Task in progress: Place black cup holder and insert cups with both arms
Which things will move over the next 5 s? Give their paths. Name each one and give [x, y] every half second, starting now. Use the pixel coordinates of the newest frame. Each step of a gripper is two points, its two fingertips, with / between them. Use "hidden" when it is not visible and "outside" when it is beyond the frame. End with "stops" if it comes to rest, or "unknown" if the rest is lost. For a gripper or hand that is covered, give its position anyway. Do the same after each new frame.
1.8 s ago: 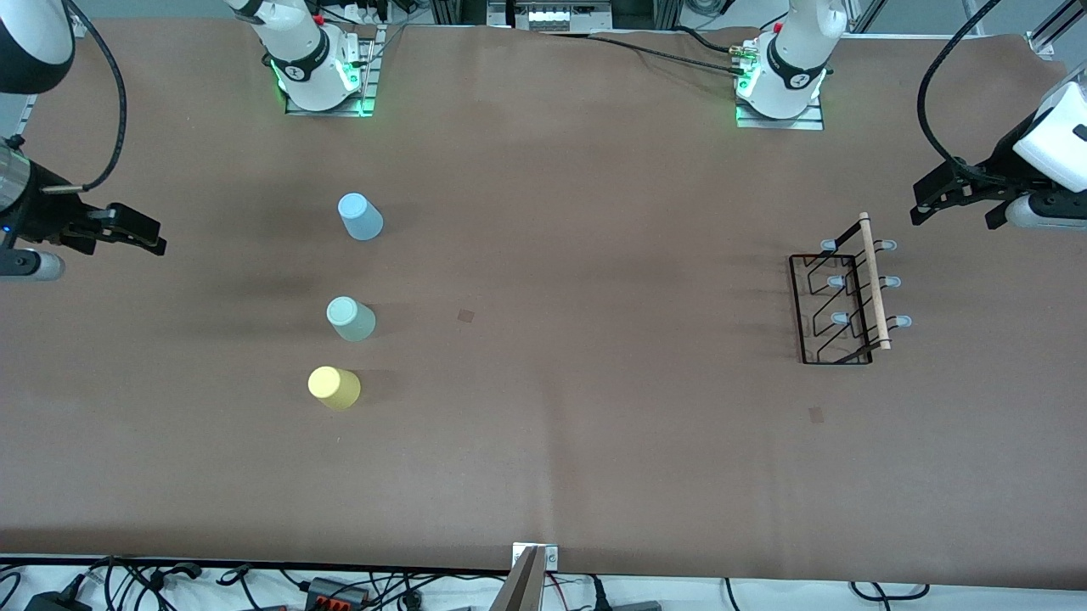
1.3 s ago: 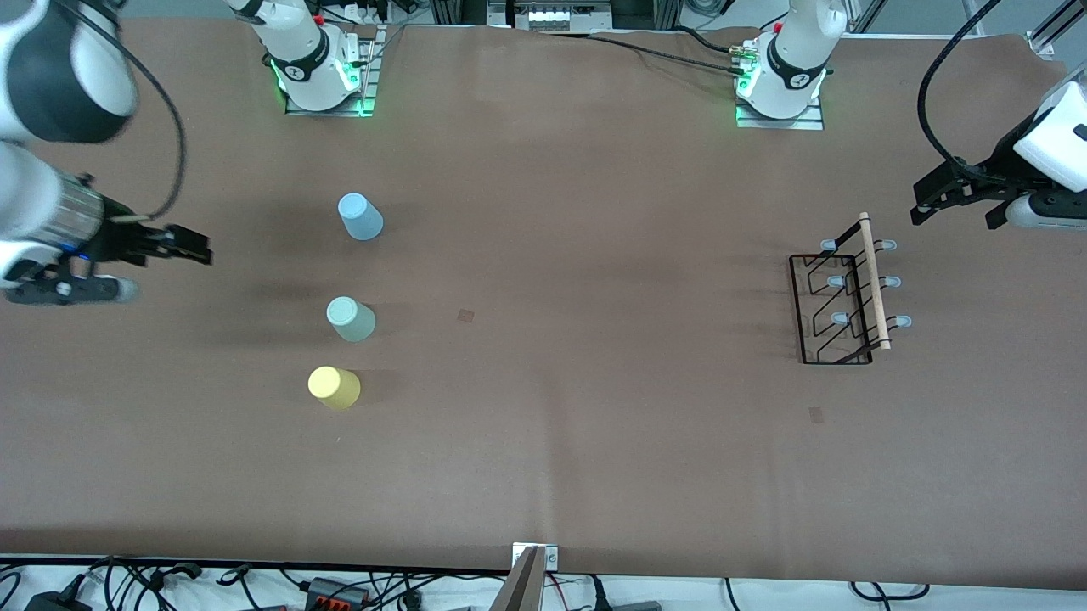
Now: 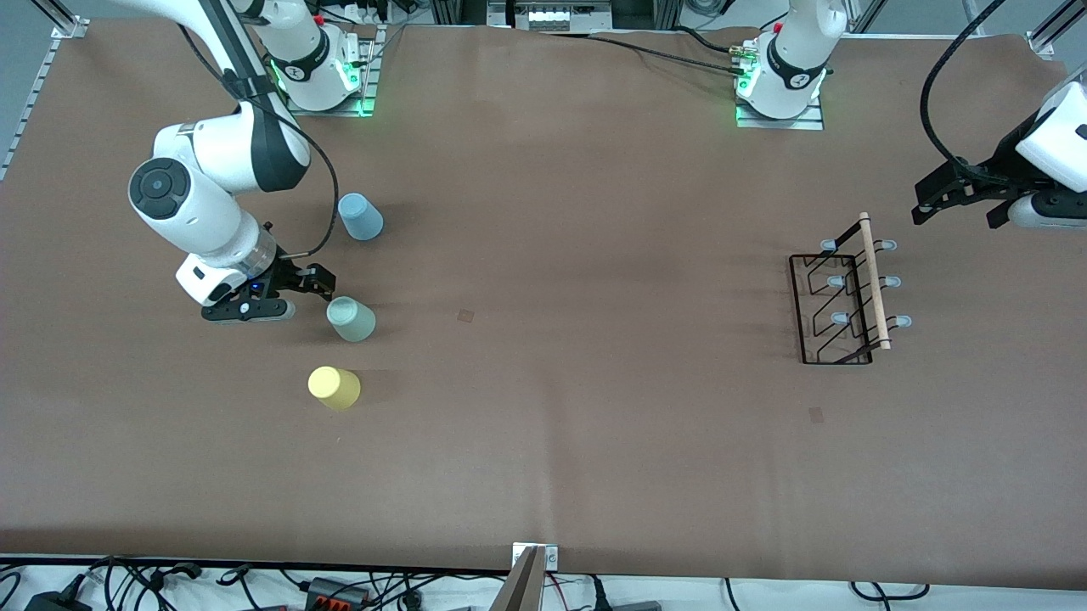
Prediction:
left gripper: [331, 297]/[333, 278] [335, 295]/[338, 278] [337, 295]/[340, 278] [340, 296]/[343, 278] [346, 302]/[350, 283] [354, 313]/[358, 294] [362, 316]/[366, 298] [369, 320]/[375, 301] stops
right gripper: [915, 222]/[917, 194] [919, 222]/[921, 194] [922, 223]/[923, 194] [927, 224]/[930, 195] [927, 224]/[931, 195] [927, 224]/[930, 195] [925, 221]/[929, 193] [923, 219]/[927, 191] [909, 230]/[913, 205] [872, 268]/[874, 248] [858, 283]/[860, 266]

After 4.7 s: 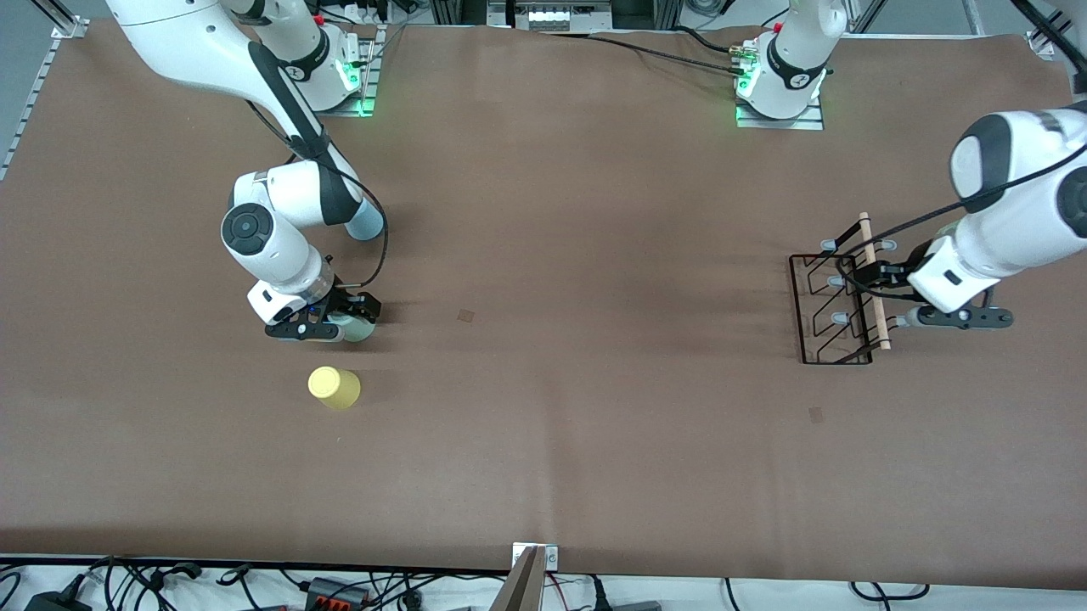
pale green cup: [352, 319] [351, 320] [324, 277] [303, 242] [306, 236] [309, 231] [311, 227] [311, 227] [311, 227] [337, 223] [432, 209]
black wire cup holder with wooden handle: [844, 297] [844, 297] [849, 298] [838, 295] [771, 279] [704, 262] [620, 259] [572, 267] stops
left gripper: [372, 322]/[379, 304] [368, 323]/[373, 304] [340, 274]/[345, 255] [318, 235]/[324, 214] [322, 228]/[327, 209] [326, 222]/[331, 203] [328, 219]/[333, 200] [328, 219]/[333, 200] [329, 219]/[334, 200] [356, 215]/[362, 195] [453, 201]/[462, 179]
right gripper: [854, 285]/[856, 268] [861, 282]/[863, 265] [866, 284]/[868, 267] [854, 281]/[856, 264] [781, 264]/[782, 246] [709, 246]/[709, 228] [619, 241]/[619, 224] [556, 248]/[557, 231] [560, 249]/[561, 233] [608, 255]/[610, 236] [739, 265]/[742, 240]

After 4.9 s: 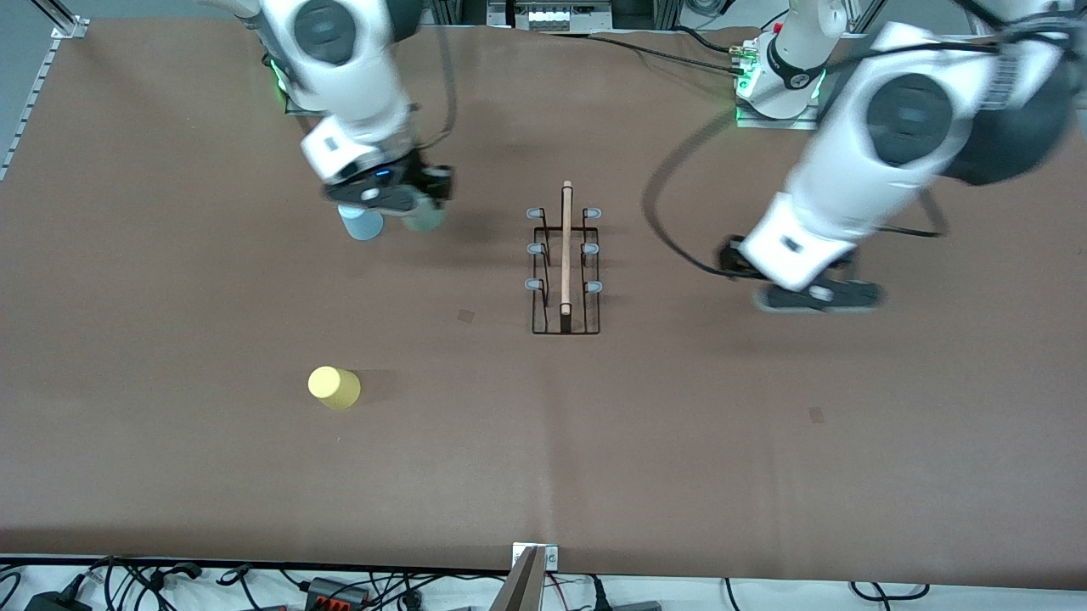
pale green cup: [421, 209] [464, 211] [507, 213] [535, 215] [534, 220] stops
yellow cup: [335, 387] [335, 387] [335, 387] [335, 387] [335, 387] [335, 387] [335, 387] [335, 387] [336, 385] [363, 361] [444, 311]
left gripper: [442, 200]/[450, 178] [487, 203]/[496, 183] [533, 207]/[543, 187] [536, 221]/[547, 202] [463, 257]/[473, 238] [393, 298]/[403, 277] [346, 369]/[353, 348] [350, 384]/[355, 365] [348, 384]/[355, 363] [372, 361]/[378, 340] [452, 310]/[460, 289]
right gripper: [720, 272]/[724, 248] [794, 245]/[797, 219] [868, 218]/[871, 190] [909, 199]/[912, 170] [891, 194]/[891, 165] [874, 190]/[872, 161] [871, 190]/[868, 161] [871, 190]/[867, 161] [858, 187]/[856, 158] stops

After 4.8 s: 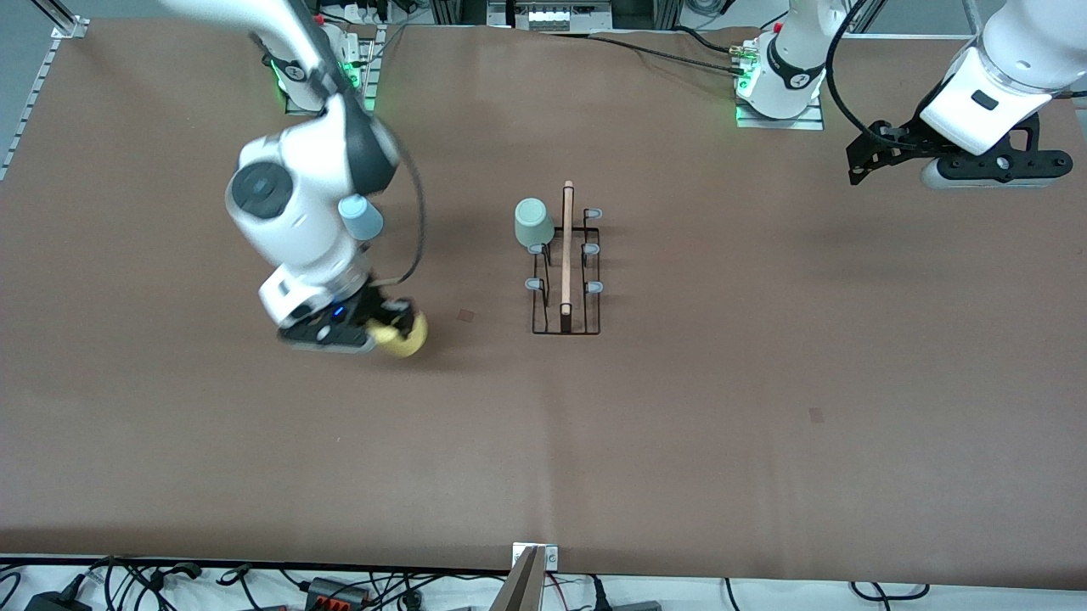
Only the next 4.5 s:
yellow cup: [399, 333] [510, 280] [527, 283] [537, 279] [537, 284] stops
left gripper: [408, 331]/[413, 311] [519, 278]/[530, 258] [539, 281]/[551, 261] [540, 278]/[552, 257] [426, 293]/[436, 273] [312, 308]/[321, 289] [183, 280]/[189, 262] [128, 237]/[130, 218] [119, 220]/[116, 198] [112, 203]/[107, 178]

